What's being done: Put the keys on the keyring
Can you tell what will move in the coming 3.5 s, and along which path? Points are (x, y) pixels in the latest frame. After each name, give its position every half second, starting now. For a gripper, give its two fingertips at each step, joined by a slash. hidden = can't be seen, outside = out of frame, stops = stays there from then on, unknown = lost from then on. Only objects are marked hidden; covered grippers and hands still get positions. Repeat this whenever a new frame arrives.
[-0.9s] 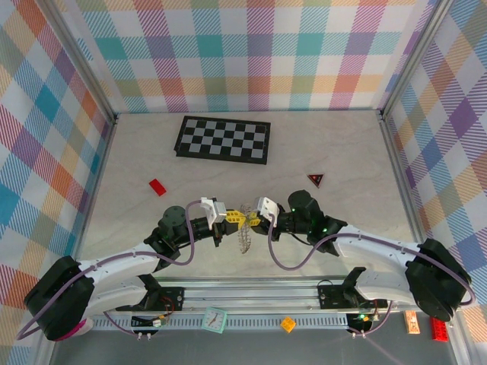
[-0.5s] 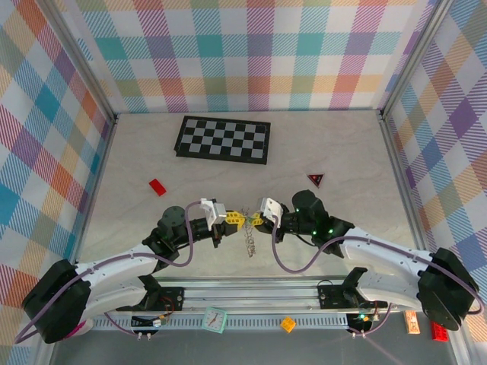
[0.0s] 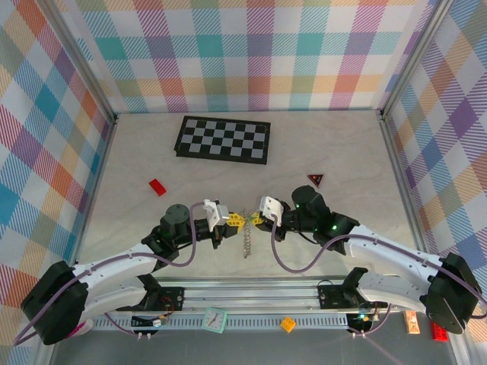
metal disc with keyrings: (247, 232) (252, 226) (216, 217) (211, 216) (225, 222) (234, 225) stops
key with green tag: (253, 217) hidden hidden hidden hidden (269, 230) stops
robot's left gripper: (244, 221)/(244, 222) (218, 191)/(228, 202) (166, 176)/(186, 178) (155, 180)/(178, 179) (153, 185)/(183, 182) (143, 188)/(173, 182) (143, 191)/(170, 184) (150, 183)/(176, 180)
robot's right gripper: (252, 219)/(252, 219) (254, 215)/(254, 215) (212, 204)/(213, 204) (238, 222)/(238, 222) (268, 232)/(269, 227) (287, 199)/(298, 188) (321, 185)/(336, 184) (324, 175)/(338, 174)

